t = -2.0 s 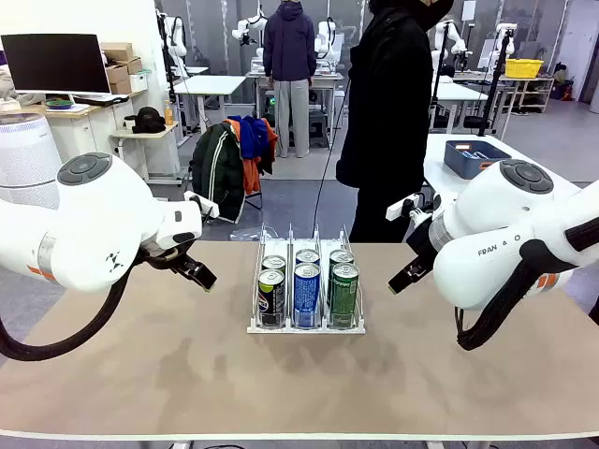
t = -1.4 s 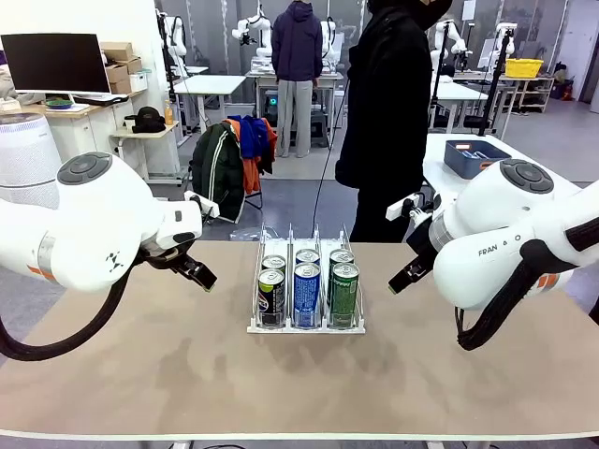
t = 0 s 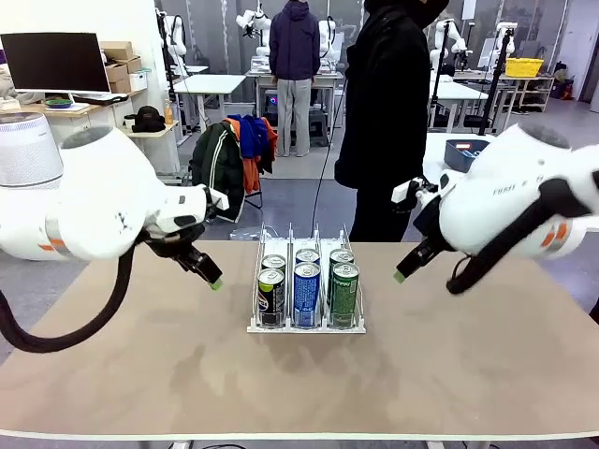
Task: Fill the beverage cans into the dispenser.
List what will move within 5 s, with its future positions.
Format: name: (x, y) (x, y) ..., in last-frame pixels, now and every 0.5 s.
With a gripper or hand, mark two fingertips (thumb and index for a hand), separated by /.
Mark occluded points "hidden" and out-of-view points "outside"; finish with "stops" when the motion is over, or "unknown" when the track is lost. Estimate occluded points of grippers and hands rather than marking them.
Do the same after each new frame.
robot's left gripper: (217, 290)/(191, 272) (193, 256)/(170, 237) (184, 225)/(163, 205) (185, 227)/(165, 207) (165, 194)/(159, 173) (147, 133)/(135, 111) (145, 111)/(127, 90) (147, 113)/(129, 92) (148, 110)/(131, 88) (145, 93)/(131, 73) (138, 67)/(127, 48)
robot's right gripper: (424, 262)/(398, 279) (434, 228)/(416, 243) (448, 206)/(433, 218) (445, 205)/(430, 218) (452, 149)/(442, 157) (480, 90)/(465, 97) (496, 73)/(478, 80) (495, 74)/(477, 81) (495, 73)/(478, 81) (511, 59)/(499, 64) (536, 33)/(524, 38)

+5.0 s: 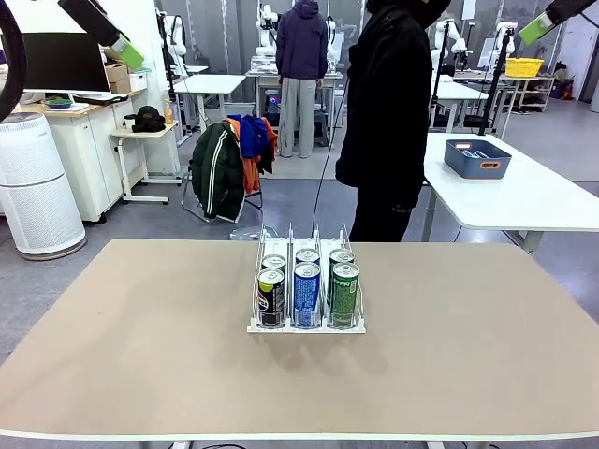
blue plastic basket: (477, 159) (477, 159) (477, 159) (477, 159) (477, 159) (477, 159) (477, 159) (477, 159) (477, 159) (477, 158) (474, 130)
hand on the left: outside outside outside outside outside outside outside outside outside (490, 159)/(488, 169) (488, 127)/(485, 138)
robot's left gripper: (138, 67)/(127, 48) (135, 46)/(122, 28) (135, 47)/(123, 29) (148, 37)/(137, 27) (148, 27)/(138, 18) stops
robot's right gripper: (536, 33)/(524, 38) (568, 16)/(554, 23) (567, 16)/(553, 23) (567, 18)/(554, 24) (568, 11)/(556, 15) (562, 7)/(550, 9) stops

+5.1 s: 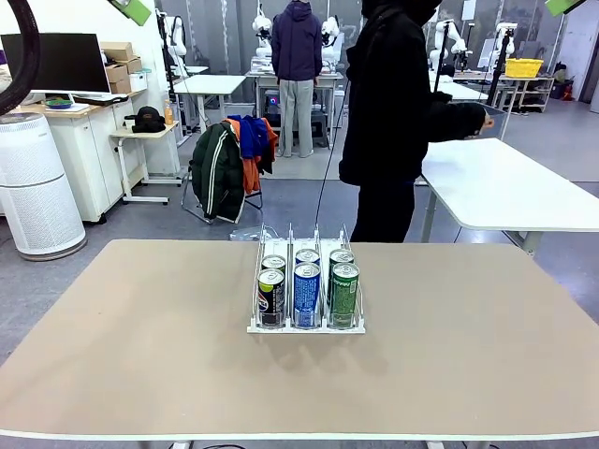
blue plastic basket: (474, 121) (449, 120) (408, 129) (365, 140) (322, 152) (288, 163) (288, 168) (290, 168) (300, 169) (310, 169) (307, 167)
green soda can: hidden hidden hidden (361, 137) (322, 147) (289, 157) (285, 161) (289, 161) (299, 161) (314, 151) (343, 99)
hand on the left: (488, 117)/(484, 127) (444, 117)/(443, 126) (380, 122)/(381, 132) (320, 129)/(321, 141) (273, 138)/(270, 150) (236, 148)/(230, 159) (235, 153)/(230, 163) (239, 152)/(233, 163) (251, 153)/(244, 164) (260, 151)/(254, 163) (257, 150)/(250, 162)
hand on the right: outside (447, 104)/(455, 105) (427, 112)/(436, 114) (398, 124)/(408, 126) (364, 135)/(375, 141) (337, 146)/(348, 154) (336, 150)/(347, 157) (341, 151)/(351, 157) (333, 155)/(342, 160) (313, 148)/(319, 151) (341, 97)/(347, 97)

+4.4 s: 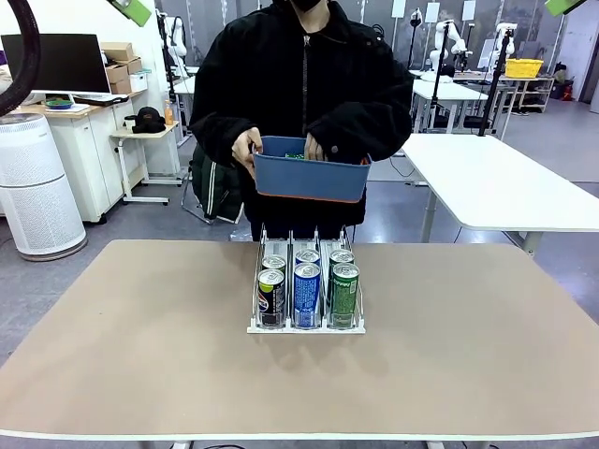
blue plastic basket: (311, 169) (307, 167) (304, 165) (297, 161) (287, 159) (284, 158) (291, 159) (301, 162) (305, 166) stops
green soda can: (308, 162) (338, 110) (367, 57) (416, 91) (421, 111) (421, 114) (427, 117) (434, 119) (439, 120) (440, 119) (445, 118)
hand on the left: (260, 152)/(255, 164) (257, 150)/(251, 162) (255, 149)/(248, 161) (249, 145)/(241, 156) (238, 143)/(230, 155) (233, 142)/(227, 153) (239, 142)/(233, 154) (249, 146)/(243, 158) (255, 151)/(248, 162) stops
hand on the right: (307, 158)/(314, 162) (335, 107)/(342, 108) (364, 56)/(370, 54) (403, 90)/(421, 99) (405, 108)/(429, 122) (404, 109)/(428, 124) (410, 111)/(434, 127) (417, 113)/(442, 130) (422, 112)/(446, 130) (423, 111)/(446, 128) (428, 109)/(451, 128)
robot's right gripper: (565, 6)/(552, 8) (565, 6)/(552, 8) (565, 6)/(552, 8) (565, 6)/(552, 8) (565, 6)/(552, 8) (565, 6)/(552, 8) (565, 6)/(552, 8) (552, 22)/(540, 25) (519, 40)/(507, 45) (505, 54)/(493, 61) (484, 72)/(471, 80)

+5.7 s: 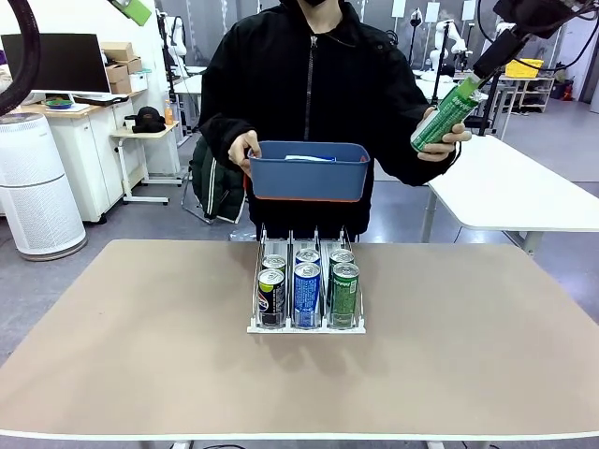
blue plastic basket: (309, 171) (310, 171) (311, 170) (311, 170) (311, 168) (310, 167) (309, 167) (308, 167) (305, 168) (299, 170) (290, 171)
blue soda can: (311, 165) (311, 164) (312, 164) (312, 164) (312, 163) (311, 162) (310, 162) (308, 162) (306, 163) (302, 164) (293, 166)
hand on the left: (258, 155)/(251, 166) (259, 155)/(251, 166) (259, 154)/(252, 165) (259, 153)/(252, 164) (259, 151)/(252, 163) (259, 150)/(252, 162) (258, 150)/(251, 162) (256, 151)/(250, 162) (254, 151)/(247, 162) (248, 152)/(241, 164) (239, 155)/(232, 166)
hand on the right: (430, 109)/(453, 128) (431, 109)/(454, 129) (433, 109)/(456, 129) (433, 109)/(455, 129) (431, 110)/(454, 130) (431, 110)/(455, 129) (431, 109)/(455, 129) (431, 109)/(455, 130) (431, 109)/(455, 130) (429, 106)/(461, 133) (421, 96)/(486, 144)
robot's right gripper: (476, 85)/(462, 93) (474, 96)/(460, 103) (467, 105)/(454, 109) (462, 112)/(450, 115) (456, 115)/(449, 118) stops

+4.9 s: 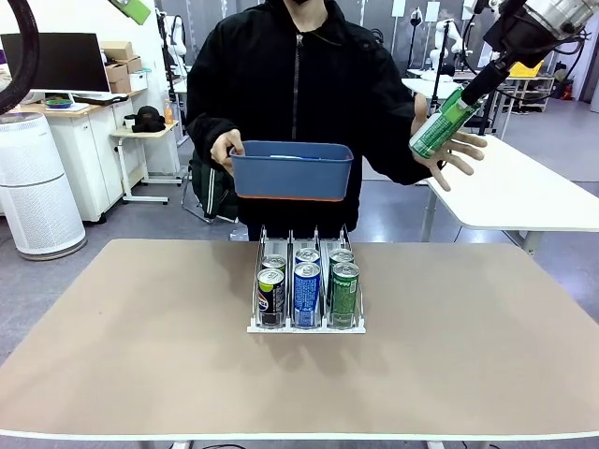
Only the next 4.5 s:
blue plastic basket: (291, 170) (284, 175) (277, 175) (286, 172) (298, 171) (302, 170) stops
green soda can: (445, 123) (445, 123) (444, 123) (443, 125) (443, 147) (446, 189) (431, 228) (427, 245) (423, 262) (406, 279)
blue soda can: (295, 165) (287, 169) (283, 168) (292, 165) (301, 164) (305, 164) stops
hand on the left: (241, 153)/(233, 165) (234, 160)/(225, 171) (229, 160)/(218, 169) (237, 156)/(227, 166) (248, 152)/(239, 164) (252, 152)/(243, 164) stops
hand on the right: (420, 94)/(487, 143) (422, 102)/(484, 149) (420, 115)/(475, 164) (365, 144)/(373, 160) (358, 150)/(357, 158) (361, 148)/(361, 158) stops
robot's right gripper: (456, 116)/(450, 119) (455, 117)/(449, 119) (455, 117)/(449, 119) (455, 117)/(449, 120) (455, 135)/(447, 139) (460, 180)/(446, 190) (442, 214)/(432, 225) (446, 212)/(434, 221) (441, 243)/(428, 253) (418, 269)/(404, 283)

